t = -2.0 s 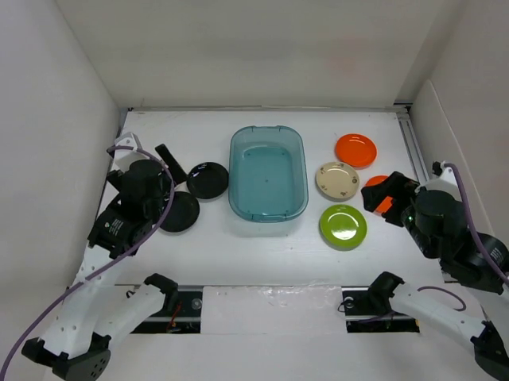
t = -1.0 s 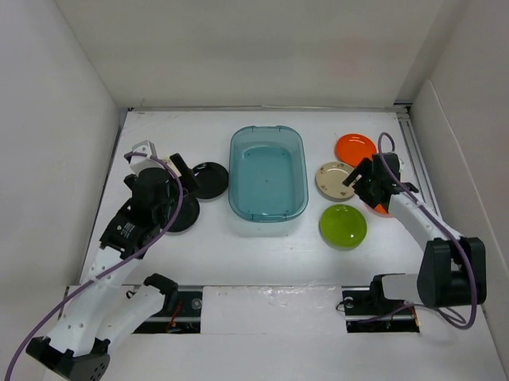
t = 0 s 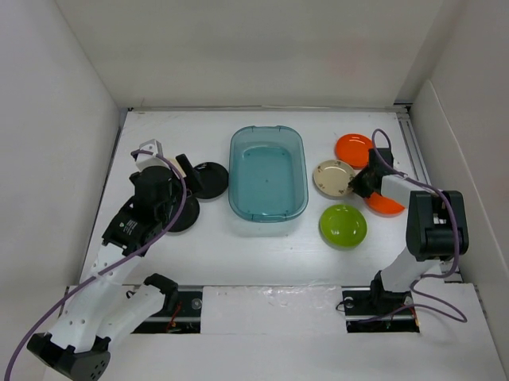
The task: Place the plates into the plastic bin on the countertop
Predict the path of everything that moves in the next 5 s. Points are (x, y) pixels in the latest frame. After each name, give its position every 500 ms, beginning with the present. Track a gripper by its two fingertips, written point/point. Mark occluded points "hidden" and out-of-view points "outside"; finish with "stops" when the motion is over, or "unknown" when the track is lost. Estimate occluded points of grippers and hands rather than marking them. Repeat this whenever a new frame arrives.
beige floral plate: (335, 178) (334, 164) (327, 142) (285, 162) (268, 173) stops
cream plate with green patch: (162, 175) (162, 175) (162, 175) (162, 175) (162, 175) (162, 175) (162, 175) (162, 172) (190, 145) (235, 126) (267, 161)
robot's left gripper: (166, 183)/(197, 172) (168, 184)/(198, 173) (169, 185)/(199, 173) (140, 183)/(162, 163) (129, 190)/(148, 167) (135, 205)/(152, 183) (143, 202)/(154, 187) (149, 190)/(150, 188) (146, 165)/(147, 164) (226, 130)/(227, 129) (253, 163)/(254, 163)
robot's right gripper: (350, 186)/(354, 189) (352, 181)/(352, 181) (346, 133)/(346, 133) (288, 162)/(288, 162) (279, 165)/(290, 168) (258, 141)/(283, 144) (281, 165)/(302, 162) (311, 169)/(332, 166) (321, 176)/(343, 173) (338, 181)/(361, 186) (350, 189)/(372, 199)

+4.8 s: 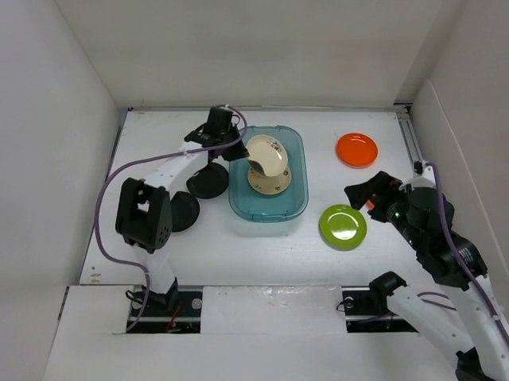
cream plate with green patch: (266, 156) (268, 167) (269, 175) stops
green plate: (343, 226) (343, 226) (343, 226) (343, 226) (342, 224) (341, 215) (341, 201) (332, 176) (300, 166) (269, 176) (269, 175)
robot's left gripper: (247, 154)/(248, 154) (247, 165)/(259, 161) (245, 145)/(270, 137) (226, 144)/(253, 137) (224, 144)/(252, 137) (224, 144)/(251, 137) (222, 144)/(250, 137) (184, 144)/(209, 128) (162, 176)/(183, 156) (175, 164)/(196, 148) (182, 177)/(203, 164)
robot's right gripper: (347, 186)/(370, 196) (350, 189)/(371, 201) (344, 216)/(359, 239) (345, 231)/(356, 253) (345, 227)/(356, 249) (354, 224)/(359, 236) (359, 211)/(359, 211) (363, 177)/(363, 177) (301, 172)/(301, 172) (288, 173)/(288, 173) (274, 156)/(296, 162)

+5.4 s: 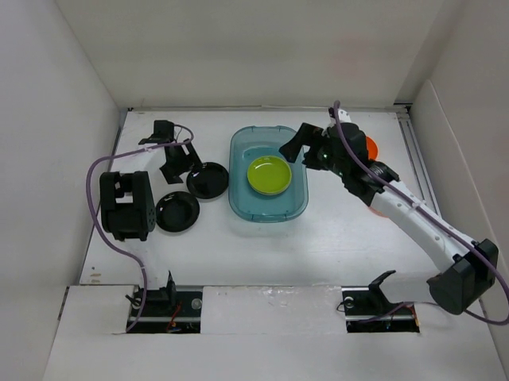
black plate: (208, 180) (207, 179) (207, 171) (192, 149) (232, 137) (273, 156) (270, 169) (266, 174) stops
robot's left gripper: (183, 180)/(201, 170) (188, 180)/(193, 177) (188, 176)/(190, 175) (173, 153)/(174, 152) (212, 135)/(213, 134) (252, 153)/(253, 153) (247, 167)/(253, 163) (241, 148)/(264, 139) (200, 136)/(224, 127) (196, 149)/(221, 140) (195, 149)/(220, 140)
robot's right gripper: (280, 149)/(304, 154) (283, 157)/(305, 162) (288, 154)/(310, 158) (309, 153)/(330, 160) (348, 149)/(366, 164) (361, 145)/(375, 164) (371, 124)/(384, 145) (377, 133)/(391, 152) (373, 147)/(383, 160) (372, 148)/(380, 156) (373, 152)/(373, 152)

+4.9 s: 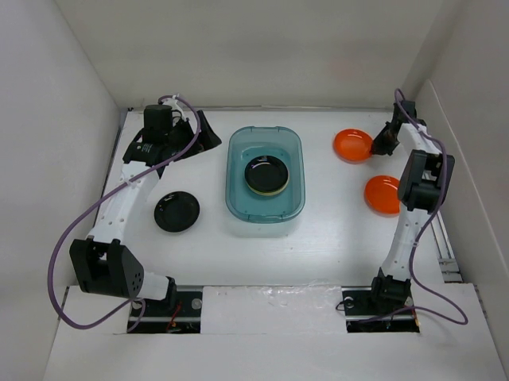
orange plate: (354, 145) (346, 137) (271, 149) (265, 172) (270, 172) stops
black plate: (177, 211) (177, 211) (177, 211) (177, 211) (177, 211) (177, 211) (177, 210) (180, 204) (209, 180) (256, 149) (268, 165)
robot's left gripper: (195, 149)/(220, 140) (180, 151)/(206, 139) (150, 185)/(173, 166) (130, 201)/(151, 177) (151, 215)/(169, 191) (158, 226)/(172, 200) (166, 239)/(176, 213) (173, 221)/(173, 219) (161, 196)/(162, 195) (237, 152)/(238, 151) (247, 168)/(253, 165)
robot's right gripper: (373, 153)/(374, 153) (365, 141)/(365, 141) (294, 145)/(294, 145) (284, 165)/(284, 165) (270, 158)/(291, 162) (258, 147)/(281, 146) (264, 159)/(284, 156) (276, 153)/(292, 149) (296, 151)/(313, 148) (334, 159)/(355, 170) (362, 166)/(380, 182)

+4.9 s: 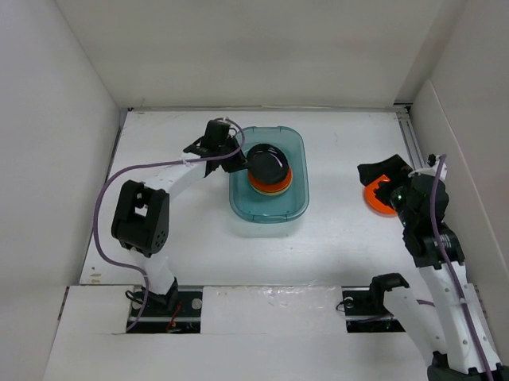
orange plate: (387, 194) (387, 194) (387, 194) (384, 190) (376, 177) (370, 170) (346, 147) (289, 154) (270, 166) (271, 171) (271, 171)
robot's left gripper: (249, 165)/(250, 165) (238, 159)/(261, 149) (220, 144)/(246, 137) (221, 149)/(248, 143) (219, 151)/(246, 144) (214, 150)/(241, 142) (208, 150)/(235, 142) (167, 151)/(192, 136) (170, 160)/(195, 146) (157, 160)/(184, 144) (128, 189)/(155, 169)
robot's right gripper: (360, 165)/(379, 181) (369, 179)/(385, 201) (386, 201)/(394, 224) (391, 198)/(395, 209) (389, 190)/(391, 195) (386, 185)/(386, 185) (373, 162)/(373, 162) (300, 152)/(300, 152) (278, 158)/(293, 168) (296, 137)/(318, 148) (363, 163)/(388, 175)

